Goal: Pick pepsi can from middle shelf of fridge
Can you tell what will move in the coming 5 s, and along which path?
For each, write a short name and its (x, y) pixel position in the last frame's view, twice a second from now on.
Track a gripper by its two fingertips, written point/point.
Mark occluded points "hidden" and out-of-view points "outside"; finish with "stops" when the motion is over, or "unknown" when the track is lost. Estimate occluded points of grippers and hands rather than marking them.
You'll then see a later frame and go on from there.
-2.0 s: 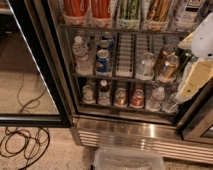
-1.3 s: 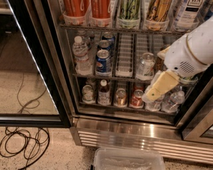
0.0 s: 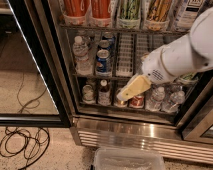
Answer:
robot gripper: (119, 97)/(141, 58) (102, 98)/(128, 66) (93, 90)/(118, 63) (91, 90)/(117, 62) (86, 90)/(118, 59) (82, 88)/(124, 53) (83, 87)/(127, 51) (79, 90)/(127, 61) (74, 95)/(124, 70) (65, 99)/(117, 75) (62, 101)/(114, 77)

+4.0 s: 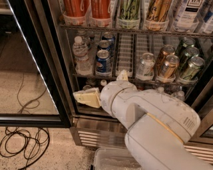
robot gripper: (74, 95)/(124, 70) (65, 99)/(117, 75) (62, 101)/(114, 77) (64, 100)/(119, 81) (66, 99)/(122, 83) (66, 98)/(123, 83) (62, 98)/(120, 84) (59, 99)/(117, 85) (63, 98)/(120, 86) (68, 97)/(126, 89) (78, 93)/(129, 89)

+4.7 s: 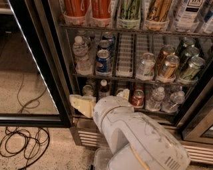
robot gripper: (70, 97)/(127, 90) (82, 91)/(130, 89) (93, 85)/(132, 89) (98, 82)/(131, 87) (90, 84)/(123, 85) (89, 83)/(124, 84) (86, 81)/(126, 79) (79, 79)/(121, 74) (75, 78)/(118, 70) (73, 79)/(117, 67) (78, 79)/(121, 66)

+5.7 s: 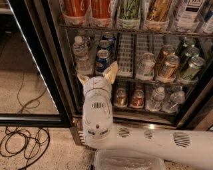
robot gripper: (78, 75)/(116, 62) (82, 74)/(112, 62) (84, 72)/(110, 62) (85, 70)/(109, 61) (86, 68)/(109, 60) (86, 65)/(110, 58) (87, 62)/(111, 57) (88, 60)/(111, 56) (91, 59)/(112, 55) (93, 58)/(112, 55) (93, 58)/(112, 55)

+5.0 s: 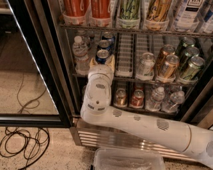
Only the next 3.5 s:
blue Pepsi can: (103, 62) (103, 62) (103, 62) (103, 61) (104, 59) (106, 58) (108, 57) (109, 57)
blue Pepsi can: (104, 52) (104, 52) (104, 52) (104, 52) (104, 52) (104, 54) (103, 56) (103, 60)
blue Pepsi can: (108, 43) (108, 43) (108, 43) (108, 43) (108, 43) (108, 44) (108, 45) (107, 49)
robot gripper: (93, 58)/(112, 55) (93, 58)/(112, 55) (93, 58)/(112, 54) (94, 57)/(112, 54) (94, 56)/(113, 52) (95, 55)/(115, 51) (97, 55)/(117, 50) (98, 53)/(119, 49)

